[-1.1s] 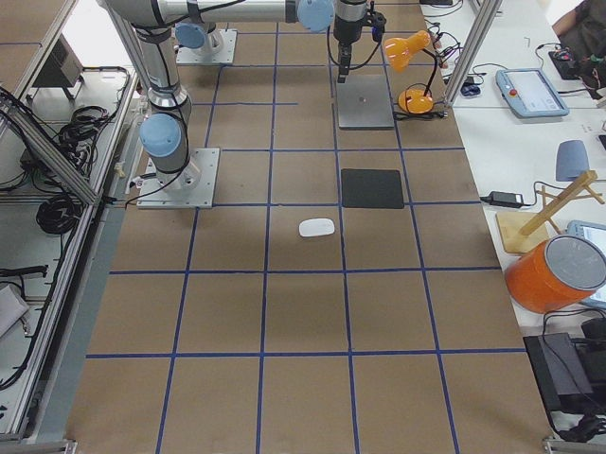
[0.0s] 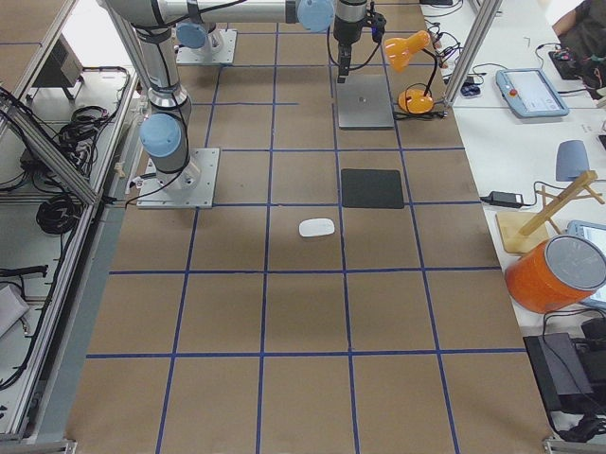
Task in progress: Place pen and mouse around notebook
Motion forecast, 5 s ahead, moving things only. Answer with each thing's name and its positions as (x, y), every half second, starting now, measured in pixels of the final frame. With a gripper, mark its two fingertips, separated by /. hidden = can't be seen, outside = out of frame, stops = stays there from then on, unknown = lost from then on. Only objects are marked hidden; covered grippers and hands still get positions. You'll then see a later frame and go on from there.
white computer mouse: (316, 227) (316, 227) (316, 227) (316, 227) (316, 227) (316, 227) (316, 227) (317, 227) (321, 226) (325, 225) (344, 208)
pink pen: hidden hidden hidden hidden hidden (305, 16) (305, 16) (305, 19) (305, 42) (306, 65) (301, 86)
left gripper: outside outside outside outside outside (305, 22)/(305, 12) (306, 20)/(306, 13) (308, 21)/(308, 17) (306, 41)/(309, 40) (305, 62)/(310, 63) (299, 83)/(306, 83)
right gripper: (341, 82)/(342, 74) (341, 86)/(342, 77) (342, 89)/(343, 81) (340, 119)/(340, 110) (336, 171)/(336, 161) (332, 221)/(332, 209) (325, 231)/(325, 217) (320, 239)/(320, 224) (324, 236)/(324, 222) (327, 234)/(327, 220) (347, 215)/(347, 202)

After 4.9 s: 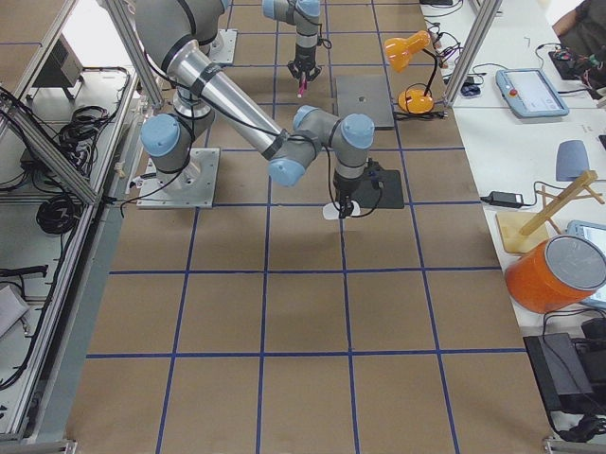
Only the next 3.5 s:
white computer mouse: (341, 210) (363, 193) (382, 178) stops
pink pen: (301, 86) hidden hidden hidden (303, 101) stops
left gripper: (299, 82)/(306, 82) (300, 91)/(307, 91) (301, 95)/(308, 95) (304, 47)/(315, 56) (306, 8)/(320, 23) outside outside outside
right gripper: (344, 218)/(344, 204) (365, 200)/(365, 188) (384, 183)/(385, 171) (385, 167)/(386, 155) (381, 142)/(382, 132) (353, 81)/(354, 73) (345, 83)/(346, 74) (338, 84)/(339, 76)

